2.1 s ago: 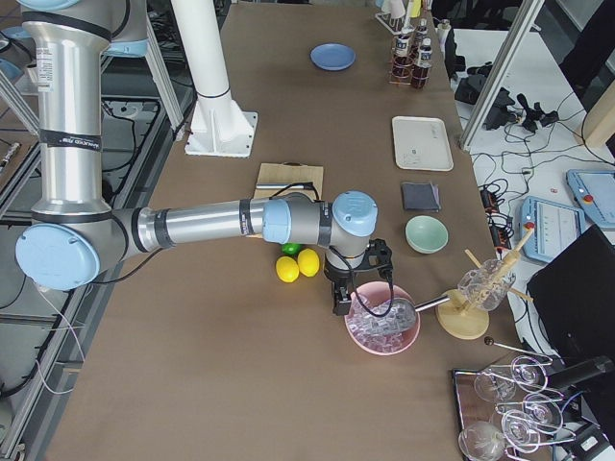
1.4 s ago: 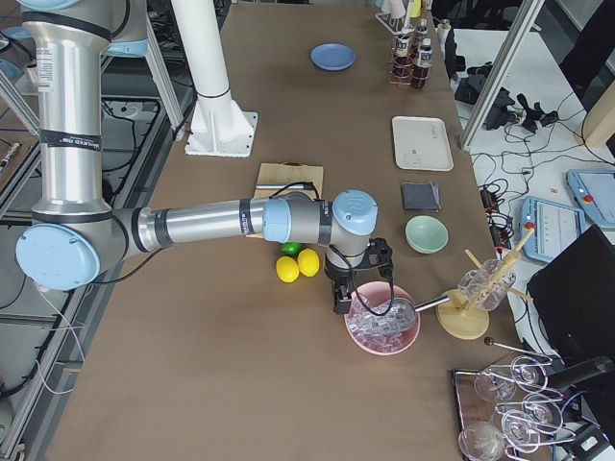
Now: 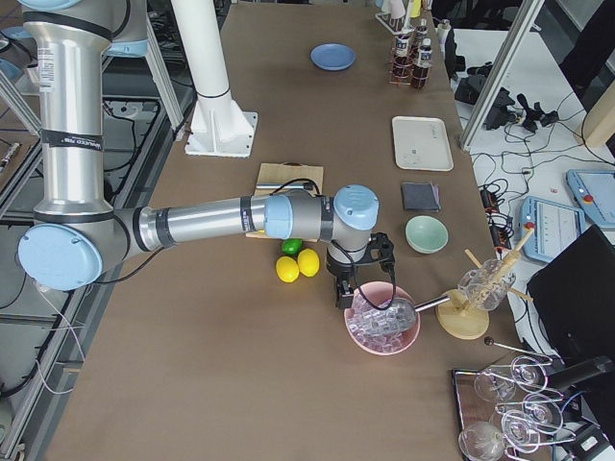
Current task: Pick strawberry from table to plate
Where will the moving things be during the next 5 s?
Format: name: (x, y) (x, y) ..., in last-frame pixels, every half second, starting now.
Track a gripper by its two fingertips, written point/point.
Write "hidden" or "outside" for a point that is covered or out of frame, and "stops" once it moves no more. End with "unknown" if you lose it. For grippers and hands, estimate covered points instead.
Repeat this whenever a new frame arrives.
blue plate: (332, 57) (332, 57) (332, 57) (332, 57) (332, 57) (332, 57) (333, 57) (339, 62) (342, 72) (333, 104) (328, 118)
robot's left gripper: outside/(345, 4) (347, 6)/(345, 13) (344, 23)/(342, 29) (340, 36)/(338, 42) (337, 42)/(336, 48) (335, 47)/(334, 52) (334, 51)/(333, 53) (341, 47)/(341, 47) (342, 63)/(342, 64) (333, 94)/(333, 94) (325, 113)/(325, 114)
robot's right gripper: (333, 273)/(340, 304) (333, 271)/(340, 303) (333, 270)/(339, 301) (331, 270)/(337, 301) (330, 268)/(337, 299) (330, 267)/(337, 298) (330, 265)/(337, 296) (331, 259)/(339, 290) (341, 234)/(348, 263) (349, 206)/(355, 232) (348, 201)/(353, 225)

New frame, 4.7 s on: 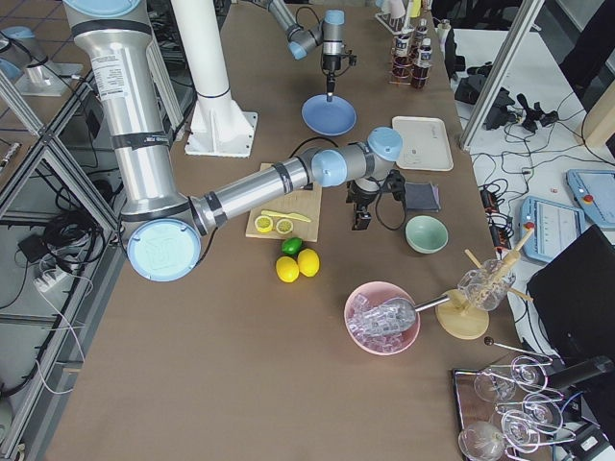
blue plate: (329, 114) (327, 120) (325, 127) (324, 130) stops
red strawberry: hidden hidden (358, 222) (358, 222) (358, 220) (359, 198) (360, 177) (360, 158) hidden hidden hidden
robot's left gripper: (329, 104)/(329, 104) (324, 116)/(324, 117) (324, 118)/(324, 118) (325, 117)/(325, 118) (326, 113)/(326, 117) (328, 111)/(329, 115) (332, 107)/(333, 110) (345, 81)/(346, 84) (358, 51)/(358, 55) (361, 43)/(361, 47) (360, 43)/(360, 47)
robot's right gripper: (349, 203)/(354, 228) (348, 200)/(353, 223) (356, 201)/(361, 222) (358, 206)/(364, 225) (357, 211)/(362, 227) (359, 216)/(362, 226) (364, 203)/(367, 210) (360, 153)/(361, 160) (333, 129)/(332, 135) (325, 127)/(324, 133) (325, 131)/(324, 136)

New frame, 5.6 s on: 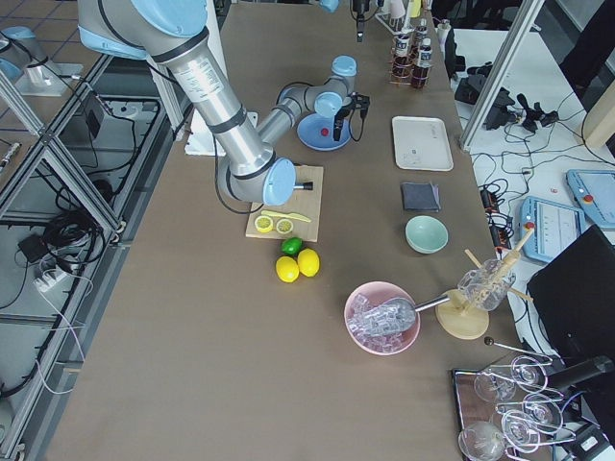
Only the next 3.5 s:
robot's left gripper: (359, 40)/(359, 44) (363, 23)/(362, 28) (364, 2)/(361, 8) outside/(359, 4) outside outside stops
robot's right gripper: (339, 126)/(336, 141) (364, 152)/(364, 173) (372, 213)/(378, 238) (367, 281)/(377, 313) (367, 292)/(377, 325) stops

